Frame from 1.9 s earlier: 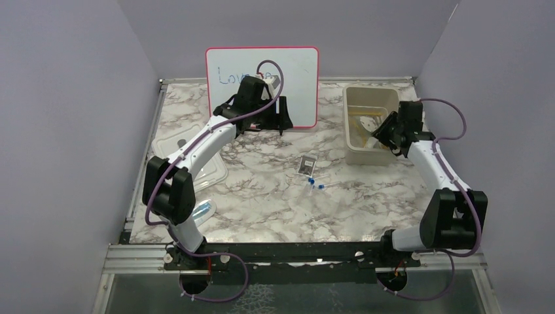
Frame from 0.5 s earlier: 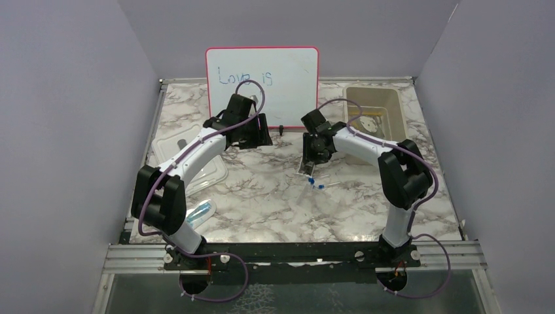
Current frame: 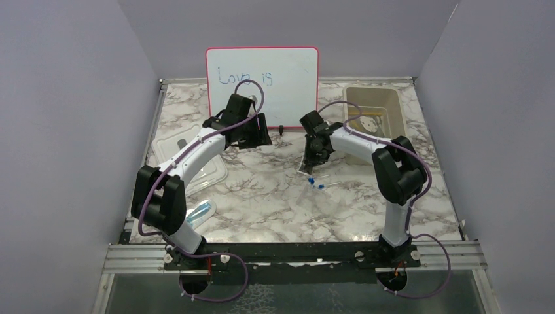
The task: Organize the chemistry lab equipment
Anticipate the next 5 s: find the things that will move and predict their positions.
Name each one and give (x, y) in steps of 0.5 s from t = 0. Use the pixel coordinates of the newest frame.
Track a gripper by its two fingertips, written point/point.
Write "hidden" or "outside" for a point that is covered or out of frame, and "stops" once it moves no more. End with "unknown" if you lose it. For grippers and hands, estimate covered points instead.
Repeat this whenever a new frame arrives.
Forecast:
small plastic bag with dark contents: (306, 165) (300, 160) (297, 144) (340, 116) (368, 135) (369, 141) hidden hidden hidden (371, 143) (371, 143)
robot's right gripper: (307, 164)/(312, 164) (302, 159)/(303, 159) (299, 142)/(299, 142) (355, 100)/(355, 100) (373, 133)/(373, 133) (372, 136)/(378, 140) (369, 111)/(380, 115) (323, 143)/(333, 143) (343, 190)/(348, 190) (346, 212)/(354, 213) (335, 211)/(343, 212)

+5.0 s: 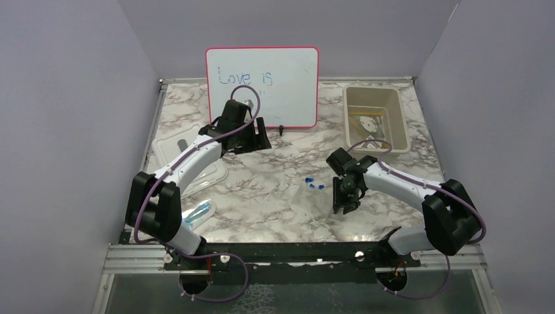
clear test tube rack: (313, 200) (298, 194) (284, 188) (273, 184) stops
blue-capped test tube: (306, 186) (287, 181) (271, 176) (259, 173) stops
blue-capped test tube: (322, 183) (322, 183) hidden (322, 183) (322, 183) (322, 183) (321, 183) (321, 182) (316, 177) (298, 155) (283, 137)
robot's left gripper: (254, 150)/(270, 146) (253, 150)/(269, 147) (245, 148)/(263, 144) (236, 147)/(254, 143) (235, 142)/(253, 138) (235, 138)/(254, 135) (236, 139)/(255, 135) (237, 139)/(255, 135) (237, 139)/(255, 135) (245, 129)/(265, 126) (258, 133)/(272, 137)
robot's right gripper: (335, 211)/(343, 212) (317, 203)/(327, 204) (304, 195)/(314, 195) (292, 183)/(296, 183) (306, 179)/(313, 177) (315, 188)/(322, 185) (313, 188)/(317, 186) (309, 189)/(313, 187) (308, 186)/(310, 184) (291, 149)/(294, 148) (278, 130)/(281, 129)

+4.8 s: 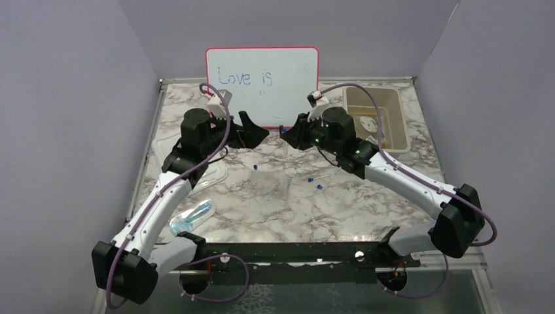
blue-capped test tube: (285, 140) (278, 133) (276, 136) (276, 138) (278, 140) (279, 144) (274, 157) (264, 167) (263, 169) stops
robot's left gripper: (249, 129)/(268, 131) (272, 141)/(280, 146) (280, 146)/(281, 147) (279, 146)/(280, 148) (277, 149)/(278, 151) (253, 135)/(271, 143) (205, 121)/(230, 117) (203, 129)/(227, 124) stops
robot's right gripper: (282, 135)/(284, 134) (272, 126)/(274, 125) (270, 133)/(273, 132) (269, 128)/(275, 127) (271, 130)/(273, 130) (277, 135)/(279, 133) (264, 153)/(266, 151) (260, 159)/(262, 157) (258, 162)/(260, 160) (258, 165)/(259, 163) (257, 168)/(259, 166)

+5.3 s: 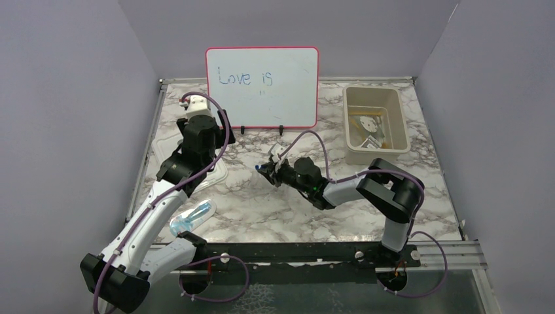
blue-capped test tube: hidden hidden hidden hidden hidden hidden (330, 185) hidden hidden hidden (311, 169)
robot's left gripper: (202, 130)/(227, 125) (202, 130)/(226, 125) (202, 130)/(226, 125) (201, 130)/(226, 125) (201, 130)/(226, 125) (202, 131)/(226, 125) (209, 131)/(234, 128) (220, 134)/(244, 133) (224, 134)/(247, 134) (230, 136)/(253, 137) (250, 141)/(269, 145)
robot's right gripper: (257, 170)/(259, 167) (255, 169)/(257, 166) (255, 171)/(259, 165) (258, 168)/(264, 162) (258, 164)/(263, 159) (259, 160)/(261, 158) (289, 159)/(300, 156) (323, 196)/(336, 193) (322, 191)/(333, 188) (317, 190)/(320, 189) (307, 172)/(309, 171)

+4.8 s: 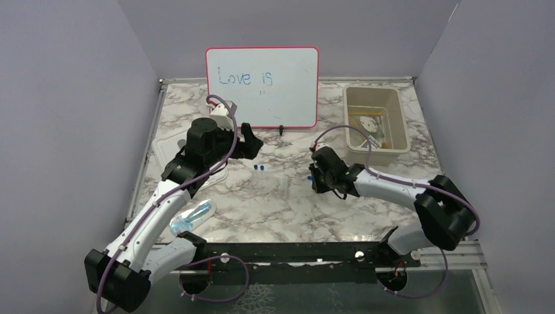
blue-capped test tube: (319, 179) (296, 151) (293, 146) (291, 149) (287, 153) (287, 153) (286, 154) (271, 171) (268, 171) stops
robot's left gripper: (242, 138)/(263, 142) (270, 144)/(283, 149) (293, 155)/(298, 158) (293, 160)/(294, 161) (287, 163)/(288, 164) (285, 164)/(287, 165) (246, 138)/(265, 147) (217, 137)/(240, 138) stops
robot's right gripper: (314, 186)/(316, 185) (294, 149)/(296, 149) (290, 144)/(291, 144) (289, 143)/(294, 142) (286, 140)/(292, 139) (287, 143)/(288, 143) (283, 145)/(285, 144) (268, 164)/(270, 162) (264, 164)/(266, 162) stops

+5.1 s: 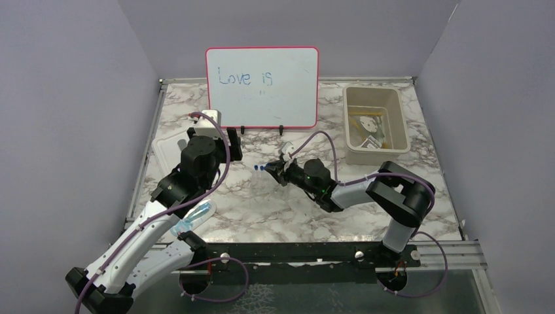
robot's left gripper: (215, 137)/(238, 137) (215, 137)/(238, 137) (216, 137)/(239, 138) (227, 141)/(250, 143) (235, 148)/(256, 150) (235, 148)/(257, 151) (238, 149)/(259, 152) (242, 152)/(263, 155) (270, 152)/(285, 157) (289, 154)/(297, 157) (295, 159)/(296, 160)
robot's right gripper: (264, 167)/(266, 165) (263, 173)/(268, 166) (267, 156)/(277, 148) (305, 177)/(318, 170) (314, 178)/(323, 170) (310, 175)/(314, 171) (305, 174)/(307, 171) (304, 168)/(306, 167) (294, 142)/(296, 142) (292, 140)/(292, 140) (289, 144)/(291, 142)

